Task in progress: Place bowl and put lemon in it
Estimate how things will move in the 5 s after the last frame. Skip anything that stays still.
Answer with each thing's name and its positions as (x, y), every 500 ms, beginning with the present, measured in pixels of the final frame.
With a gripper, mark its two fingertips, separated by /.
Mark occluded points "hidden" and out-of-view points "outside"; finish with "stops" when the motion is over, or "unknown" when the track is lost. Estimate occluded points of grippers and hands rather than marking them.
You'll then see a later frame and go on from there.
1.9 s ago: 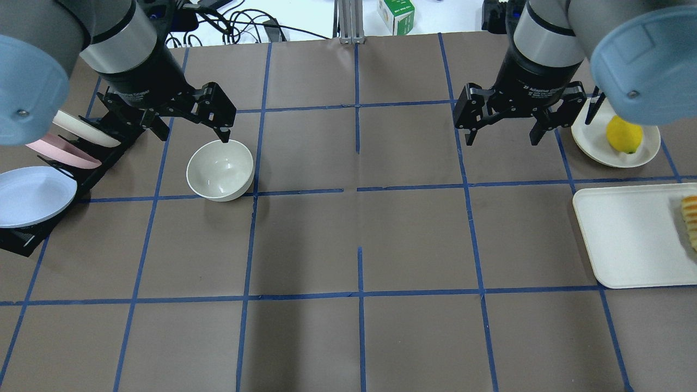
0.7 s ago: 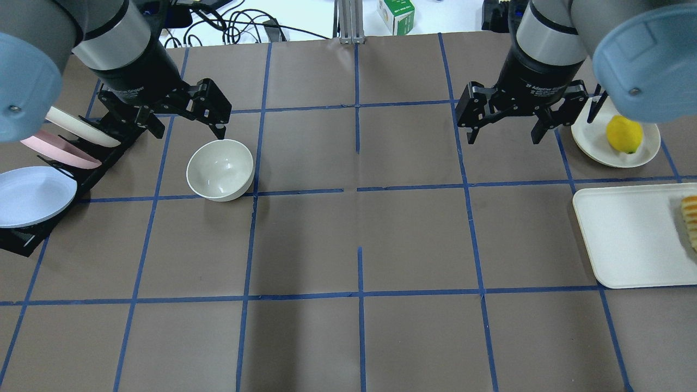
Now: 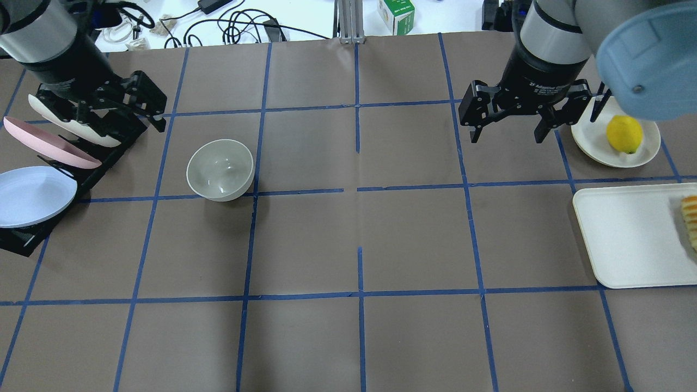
white bowl: (220, 171) (220, 171) (220, 171) (220, 171) (220, 170) (220, 167) (218, 157) (262, 153) (340, 154) (354, 164) (354, 173)
yellow lemon: (624, 134) (624, 134) (624, 134) (624, 134) (624, 134) (624, 134) (624, 134) (623, 134) (622, 133) (631, 111) (593, 90)
robot's left gripper: (107, 133)/(160, 128) (97, 142)/(144, 136) (149, 154)/(187, 148) (171, 171)/(204, 166) (193, 174)/(197, 173) (195, 172)/(195, 172) (191, 161)/(191, 161) (224, 160)/(224, 160) (308, 161)/(308, 161) (322, 172)/(322, 172) (323, 179)/(323, 179)
robot's right gripper: (475, 138)/(534, 139) (512, 127)/(570, 129) (556, 116)/(610, 118) (592, 111)/(640, 109) (619, 121)/(663, 120) (622, 130)/(664, 129) (612, 137)/(652, 138) (608, 133)/(645, 135) (609, 131)/(636, 133) (623, 108)/(652, 110) (577, 87)/(609, 90)

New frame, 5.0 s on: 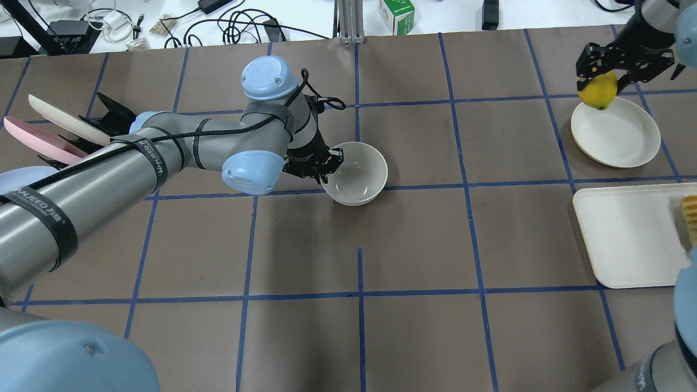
yellow lemon: (598, 89) (520, 102) (444, 115) (394, 142) (365, 156) (356, 160) (351, 167) (351, 173) (353, 179) stops
robot's left gripper: (323, 179)/(323, 179) (307, 171)/(330, 167) (267, 147)/(319, 138) (229, 148)/(284, 143) (155, 130)/(211, 124) stops
robot's right gripper: (583, 87)/(615, 90) (499, 92)/(532, 95) (426, 115)/(458, 118) (376, 144)/(407, 146) (349, 156)/(379, 158) (340, 161)/(369, 164) (338, 165)/(366, 168) (339, 172)/(366, 174) (339, 174)/(369, 177) (341, 166)/(381, 170) (380, 130)/(426, 135)

